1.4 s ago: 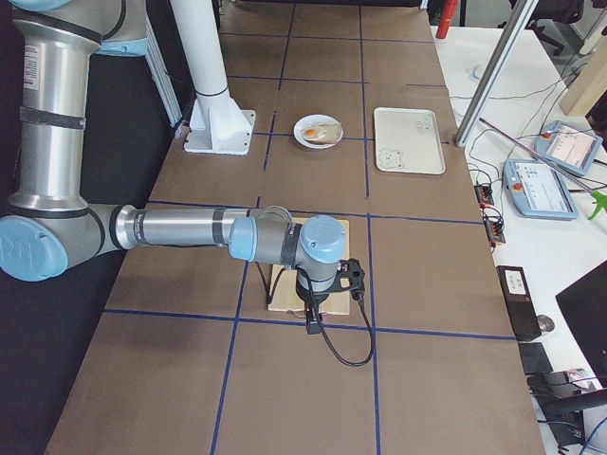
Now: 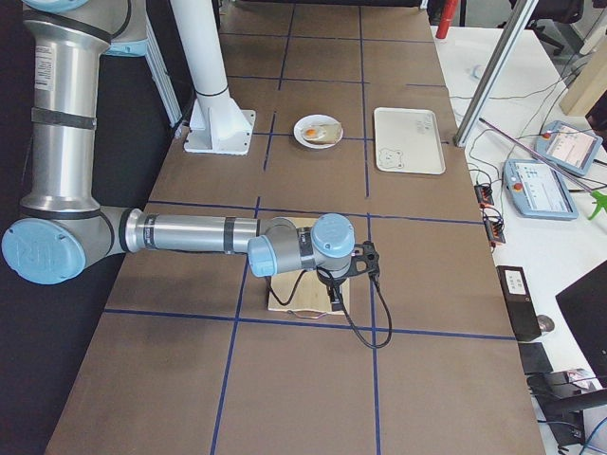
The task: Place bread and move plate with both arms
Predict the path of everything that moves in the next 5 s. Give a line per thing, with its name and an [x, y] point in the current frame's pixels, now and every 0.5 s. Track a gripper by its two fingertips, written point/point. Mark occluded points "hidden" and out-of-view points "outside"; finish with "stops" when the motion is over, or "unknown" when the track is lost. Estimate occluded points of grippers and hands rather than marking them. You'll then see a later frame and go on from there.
bread slice: hidden hidden [318, 254] [318, 254] [318, 254] [318, 254] [319, 245] [320, 236] [344, 180] [346, 151] [337, 134]
robot's right gripper: [330, 271]/[335, 303] [328, 250]/[329, 279] [318, 243]/[319, 268] [311, 249]/[311, 271] [309, 252]/[309, 270] [308, 252]/[308, 269] [308, 259]/[308, 260] [312, 238]/[312, 240] [337, 184]/[337, 185] [345, 124]/[345, 125] [330, 112]/[330, 113]

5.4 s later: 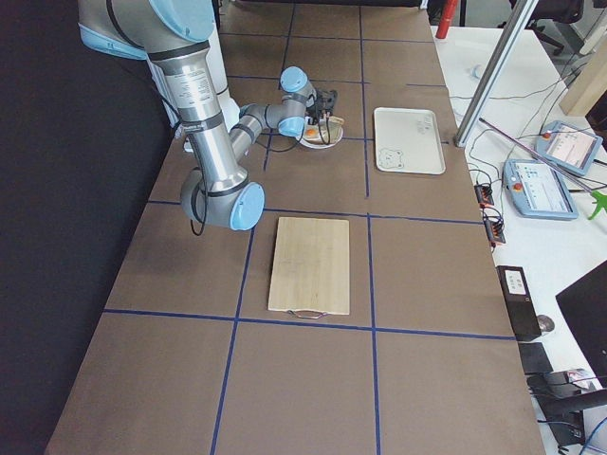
robot's left gripper: outside outside outside outside outside [352, 3]/[344, 10] [341, 35]/[339, 39] [328, 73]/[329, 73] [313, 104]/[313, 103] [311, 114]/[312, 112] [312, 118]/[313, 117]
robot's right gripper: [321, 118]/[321, 118] [318, 126]/[318, 127] [313, 126]/[311, 133] [327, 127]/[321, 146] [353, 152]/[354, 172] [355, 214]/[365, 238] [322, 269]/[331, 299] [316, 273]/[324, 304] stops

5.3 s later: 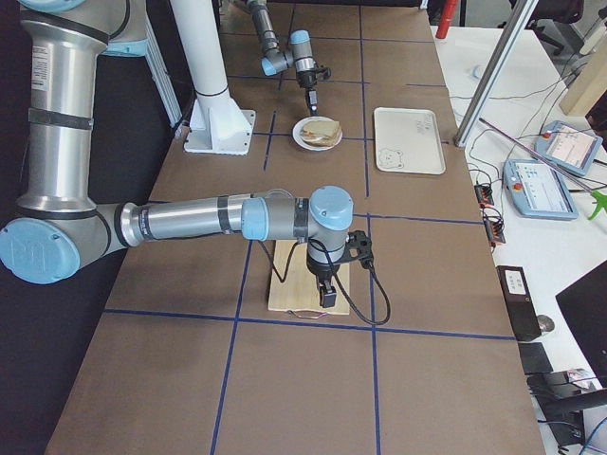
bread slice: [322, 129] [322, 129] [322, 129] [323, 130] [344, 128] [368, 125] [393, 122] [403, 126] [414, 129] stops
white plate: [317, 133] [317, 133] [317, 133] [318, 134] [339, 132] [365, 130] [390, 128] [400, 131] [411, 135] stops
bread with fried egg: [320, 136] [320, 136] [320, 136] [320, 136] [342, 135] [367, 133] [393, 132] [403, 135] [414, 137] stops
robot's left gripper: [313, 118]/[315, 116] [314, 118]/[316, 117] [314, 122]/[316, 121] [315, 123]/[316, 123] [321, 117]/[321, 117] [342, 106]/[342, 105] [376, 117]/[377, 116] [394, 126]/[395, 125] [393, 116]/[402, 111] [382, 93]/[393, 89] [380, 65]/[383, 66]

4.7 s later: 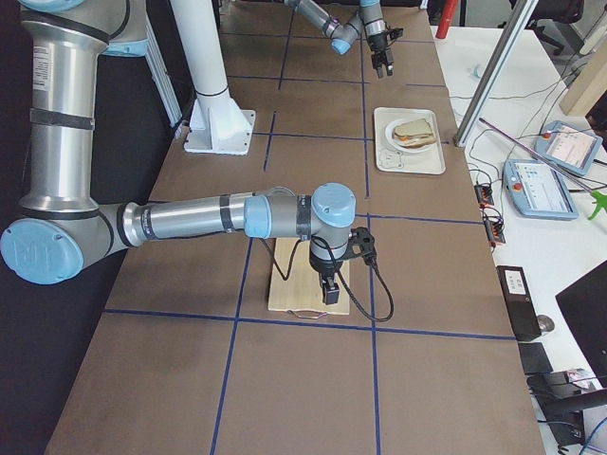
robot's left gripper: [381, 80]/[390, 78] [380, 55]/[381, 58] [383, 28]/[378, 35] [381, 1]/[374, 9] outside outside stops

